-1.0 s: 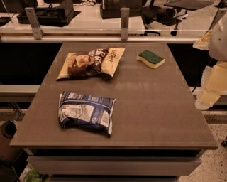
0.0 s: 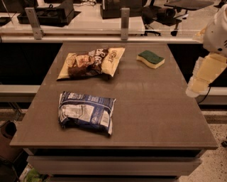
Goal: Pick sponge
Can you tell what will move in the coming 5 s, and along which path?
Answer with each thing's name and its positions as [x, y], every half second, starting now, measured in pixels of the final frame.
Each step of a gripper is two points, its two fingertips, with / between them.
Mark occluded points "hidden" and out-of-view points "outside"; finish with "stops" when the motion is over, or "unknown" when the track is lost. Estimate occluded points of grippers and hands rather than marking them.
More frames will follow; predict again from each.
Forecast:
robot gripper: [191, 94]/[194, 38] [185, 86]/[199, 39] [181, 83]/[204, 47] [175, 79]/[198, 49] [168, 76]/[193, 52] [162, 75]/[185, 53] [159, 74]/[182, 54] [154, 73]/[177, 54] [151, 73]/[173, 54] [148, 73]/[171, 54] [145, 73]/[168, 54]

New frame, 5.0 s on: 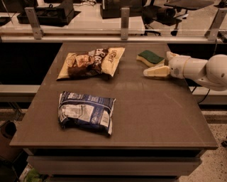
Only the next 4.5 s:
green and yellow sponge: [150, 59] [150, 59] [150, 59] [149, 59] [149, 58] [151, 57] [156, 53] [162, 48] [167, 43] [168, 39]
robot gripper: [145, 73]/[168, 54] [146, 68]/[166, 52] [148, 63]/[160, 53] [147, 63]/[158, 53] [147, 62]/[157, 53] [149, 60]/[158, 52] [155, 56]/[164, 48] [161, 52]/[170, 44] [167, 47]/[174, 38] [169, 42]/[177, 33]

